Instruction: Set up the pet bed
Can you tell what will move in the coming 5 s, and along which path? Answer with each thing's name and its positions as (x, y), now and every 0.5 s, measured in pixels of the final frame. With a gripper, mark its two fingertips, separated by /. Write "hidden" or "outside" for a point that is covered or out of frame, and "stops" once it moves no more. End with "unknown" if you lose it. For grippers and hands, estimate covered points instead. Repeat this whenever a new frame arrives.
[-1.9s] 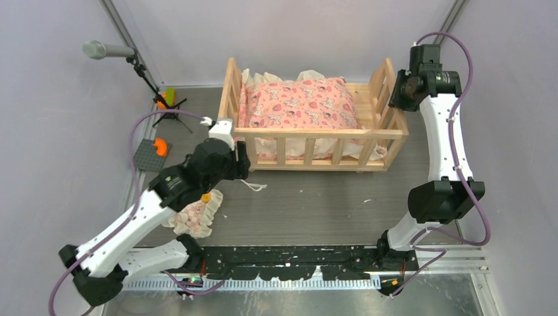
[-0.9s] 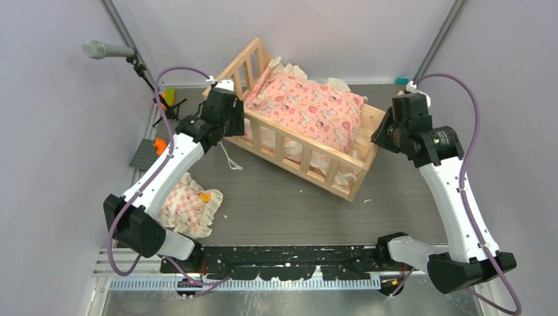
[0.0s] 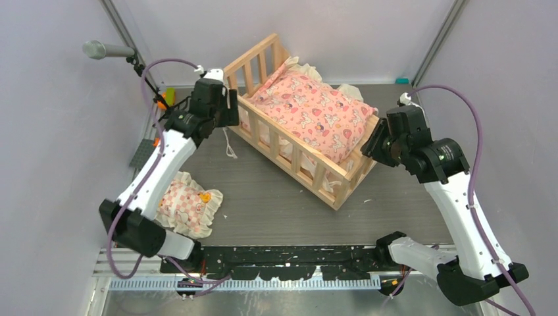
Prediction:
robot's left gripper: (212, 116)/(234, 115) (209, 140)/(231, 137) (233, 145)/(254, 144) (233, 124)/(254, 123) (227, 120)/(249, 120) (213, 150)/(235, 147) (221, 172)/(240, 168) (222, 175)/(241, 172) (223, 178)/(242, 175) stops
robot's right gripper: (363, 150)/(374, 154) (380, 125)/(406, 134) (391, 121)/(406, 129) (388, 130)/(396, 134) (374, 138)/(391, 145) (385, 125)/(407, 132) (331, 109)/(346, 108) (308, 157)/(322, 151) (317, 181)/(331, 175) (313, 188)/(325, 183) (314, 194)/(324, 190)

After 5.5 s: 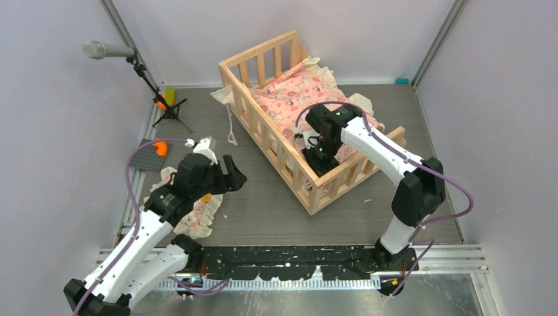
robot's left gripper: (226, 180)/(245, 177) (228, 177)/(247, 175) (243, 167)/(254, 169) (268, 183)/(279, 192) (292, 189)/(305, 202) (288, 185)/(302, 196) (296, 183)/(311, 194) (301, 184)/(312, 192) (298, 180)/(307, 185) (303, 182)/(312, 188) (310, 184)/(311, 185)
robot's right gripper: (317, 187)/(317, 187) (318, 163)/(318, 163) (306, 157)/(306, 157) (312, 165)/(312, 165) (308, 175)/(308, 175) stops

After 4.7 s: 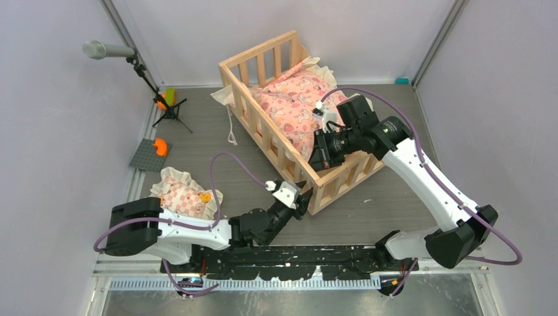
robot's left gripper: (307, 181)/(314, 187) (306, 182)/(307, 182) (300, 182)/(301, 183) (299, 183)/(300, 183) (300, 191)/(300, 192) (298, 196)/(299, 196) stops
robot's right gripper: (306, 172)/(306, 172) (306, 172)/(306, 172) (306, 171)/(314, 169) (338, 151)/(349, 149) (338, 192)/(345, 188) (329, 197)/(335, 194) (325, 198)/(332, 196) (321, 200)/(328, 198) stops

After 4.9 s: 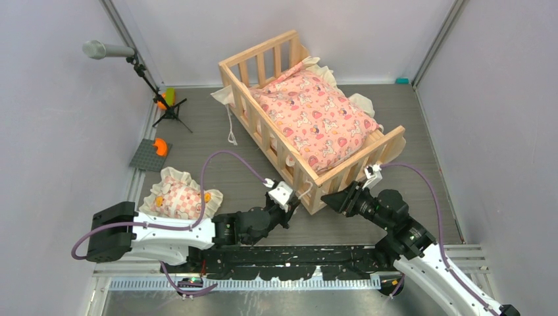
robot's left gripper: (299, 199)/(300, 199) (299, 199)/(300, 200) (299, 199)/(300, 200) (300, 200)/(300, 200) (305, 210)/(305, 210) (311, 230)/(312, 231) (318, 237)/(318, 237) (314, 233)/(314, 234) (317, 233)/(317, 234) (316, 228)/(316, 228) (317, 227)/(317, 227)
robot's right gripper: (323, 197)/(327, 197) (328, 191)/(332, 192) (333, 192)/(333, 192) (350, 190)/(350, 190) (344, 211)/(344, 211) (348, 222)/(348, 222) (353, 227)/(353, 227) (341, 236)/(341, 236) (334, 238)/(334, 238) (327, 237)/(328, 237) (335, 219)/(350, 227)

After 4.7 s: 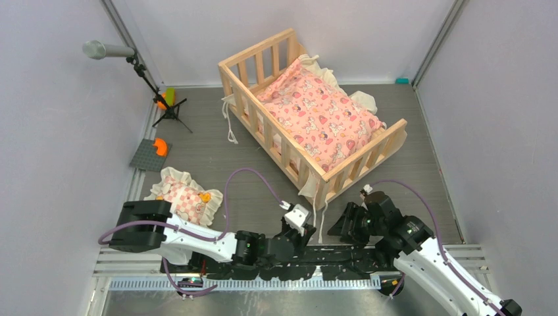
robot's left gripper: (315, 226)/(315, 227) (322, 227)/(323, 227) (340, 223)/(340, 224) (345, 221)/(345, 221) (332, 218)/(333, 219) (322, 218)/(323, 219) (314, 215)/(323, 220) (312, 221)/(327, 232) (312, 229)/(325, 241) (312, 227)/(325, 237) (317, 231)/(324, 236)
robot's right gripper: (329, 233)/(340, 240) (344, 211)/(357, 219) (355, 209)/(366, 217) (359, 210)/(370, 218) (359, 210)/(370, 218) (358, 209)/(369, 217) (348, 212)/(361, 219) (345, 213)/(357, 220) stops

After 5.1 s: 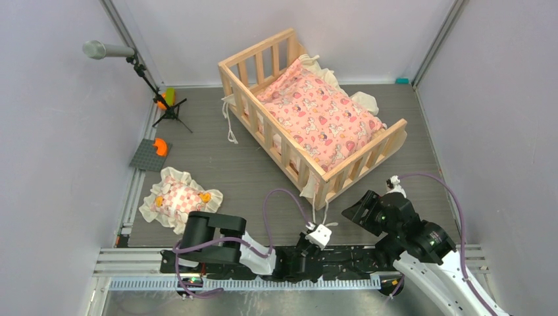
robot's left gripper: (319, 233)/(322, 235) (318, 232)/(319, 232) (317, 231)/(317, 232) (317, 231)/(318, 232) (318, 232)/(319, 233) (317, 234)/(317, 235) (317, 238)/(317, 238) (317, 231)/(317, 232) (314, 229)/(314, 229) (301, 226)/(302, 226) (293, 224)/(293, 224)
robot's right gripper: (343, 213)/(356, 221) (339, 217)/(350, 224) (332, 217)/(341, 226) (331, 220)/(339, 227) (334, 223)/(335, 223) (338, 217)/(338, 217) (339, 210)/(346, 216) (323, 210)/(329, 213) (337, 202)/(342, 205) (330, 201)/(336, 203) (322, 198)/(329, 199)

